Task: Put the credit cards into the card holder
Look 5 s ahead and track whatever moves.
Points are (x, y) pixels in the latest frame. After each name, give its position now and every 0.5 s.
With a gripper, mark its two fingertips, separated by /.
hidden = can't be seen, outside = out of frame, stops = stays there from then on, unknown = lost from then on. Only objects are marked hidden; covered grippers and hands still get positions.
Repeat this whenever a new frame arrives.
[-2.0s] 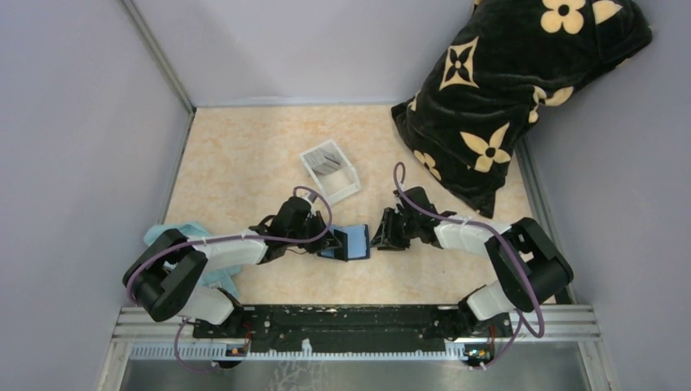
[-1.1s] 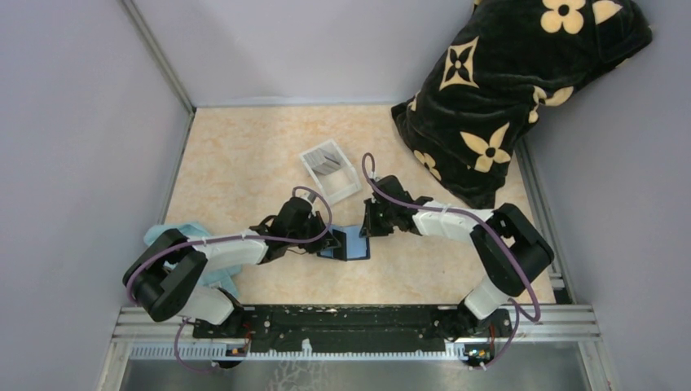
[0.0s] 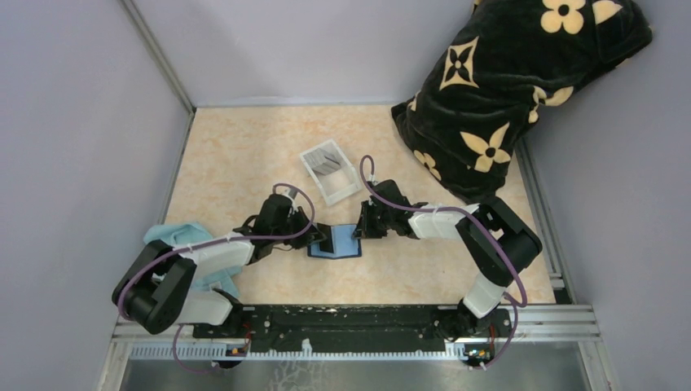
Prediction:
black credit card: (325, 238) (327, 240) (327, 241) (328, 242) (328, 243) (329, 242) stops
robot's left gripper: (325, 236)/(325, 236) (328, 239)/(328, 239) (328, 239)/(328, 239) (328, 240)/(328, 240) (329, 241)/(329, 241) (329, 240)/(329, 240) (330, 239)/(330, 239) (333, 239)/(333, 239) (340, 240)/(343, 238) (322, 238)/(337, 232) (318, 239)/(326, 236)

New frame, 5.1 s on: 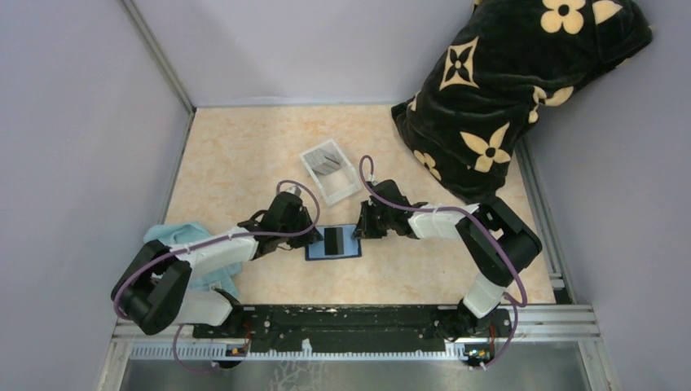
black credit card: (334, 241) (338, 241) (343, 241) (347, 239) (348, 238) (350, 239) stops
robot's left gripper: (319, 238)/(322, 237) (325, 242)/(325, 242) (332, 241)/(332, 241) (335, 237)/(335, 237) (336, 237)/(336, 237) (339, 237)/(339, 237) (343, 237)/(343, 237) (342, 237)/(342, 237) (331, 215)/(338, 214) (299, 176)/(326, 171) (282, 169)/(308, 162)
robot's right gripper: (353, 236)/(354, 236) (354, 236)/(354, 236) (354, 236)/(354, 236) (359, 236)/(359, 236) (370, 236)/(371, 236) (373, 237)/(374, 237) (368, 236)/(369, 235) (369, 235)/(370, 235) (371, 217)/(383, 215) (355, 170)/(371, 164) (305, 136)/(324, 127)

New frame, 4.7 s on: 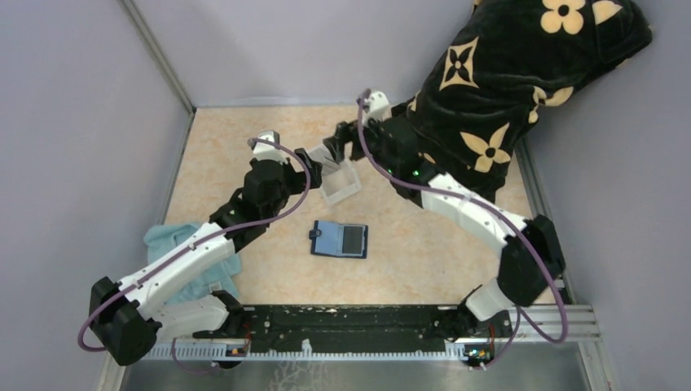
robot's left gripper: (290, 168)/(318, 163) (277, 175)/(302, 167) (283, 179)/(307, 171) (287, 181)/(310, 173) (296, 187)/(307, 183) (305, 183)/(314, 180) (307, 185)/(316, 181) (307, 185)/(316, 181) (307, 183)/(316, 180) (305, 182)/(315, 178) (296, 171)/(312, 164)
robot's right gripper: (324, 139)/(348, 129) (307, 151)/(321, 145) (317, 150)/(331, 145) (316, 154)/(329, 151) (316, 157)/(328, 153) (316, 157)/(325, 155) (314, 158)/(322, 156) (314, 158)/(320, 156) (313, 156)/(318, 154) (324, 154)/(326, 153) (337, 142)/(337, 142)

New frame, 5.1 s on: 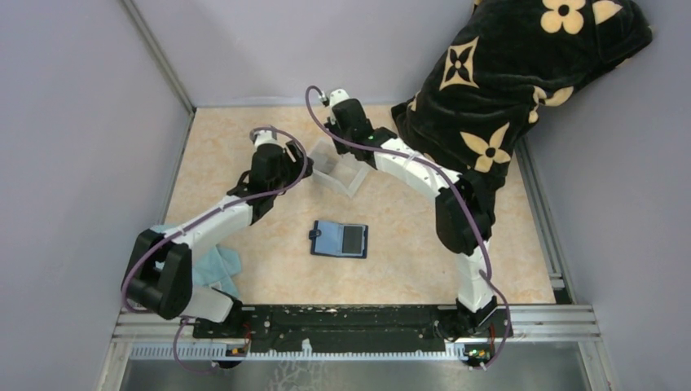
silver credit card: (333, 153) (349, 172) (353, 224) (349, 227) (345, 233) (345, 228) (344, 221) (347, 214) (348, 211) (347, 213) (346, 225)
robot's left gripper: (292, 167)/(310, 159) (310, 170)/(326, 172) (330, 196)/(337, 204) (337, 216)/(342, 225) (341, 219)/(344, 225) (344, 224)/(344, 224) (345, 217)/(345, 217) (344, 212)/(344, 212) (347, 207)/(347, 207) (340, 208)/(344, 206) (315, 212)/(318, 210)
robot's right gripper: (338, 140)/(338, 140) (353, 166)/(353, 166) (358, 215)/(358, 214) (352, 216)/(352, 216) (348, 220)/(348, 219) (351, 215)/(352, 215) (356, 208)/(367, 204) (357, 212)/(367, 210) (352, 208)/(354, 207) (350, 210)/(350, 210) (347, 222)/(347, 222)

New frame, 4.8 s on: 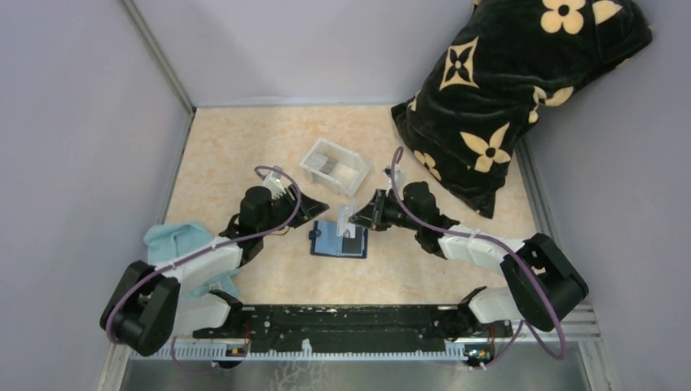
silver credit card: (347, 221) (346, 231) (344, 235) (344, 237) (343, 239) (342, 241) (339, 241) (337, 240) (336, 238) (334, 236) (331, 233)
robot's left gripper: (322, 209)/(328, 206) (310, 221)/(311, 221) (309, 231)/(310, 231) (309, 234)/(310, 233) (310, 234)/(310, 234) (310, 234)/(311, 234) (310, 236)/(311, 236) (312, 235)/(313, 235) (314, 234)/(314, 234) (317, 236)/(317, 236) (319, 238)/(319, 238)
robot's right gripper: (349, 218)/(349, 218) (348, 228)/(348, 228) (345, 230)/(345, 230) (346, 233)/(346, 233) (347, 235)/(347, 235) (345, 239)/(345, 239) (341, 239)/(341, 239) (341, 237)/(341, 237) (340, 233)/(341, 233) (337, 234)/(337, 234) (334, 231)/(335, 231)

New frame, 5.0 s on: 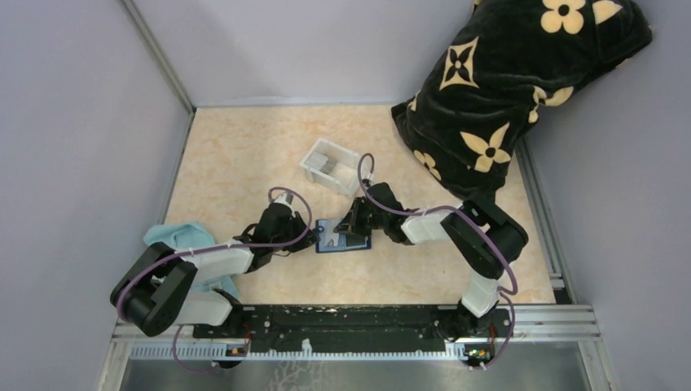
silver credit card: (331, 233) (346, 229) (350, 231) (348, 235) (348, 237) (348, 235) (349, 232) (350, 229) stops
robot's right gripper: (335, 229)/(335, 230) (355, 221)/(355, 221) (352, 228)/(352, 228) (351, 234)/(351, 234) (349, 232)/(350, 233) (351, 231)/(351, 231) (351, 228)/(351, 228) (352, 225)/(352, 225) stops

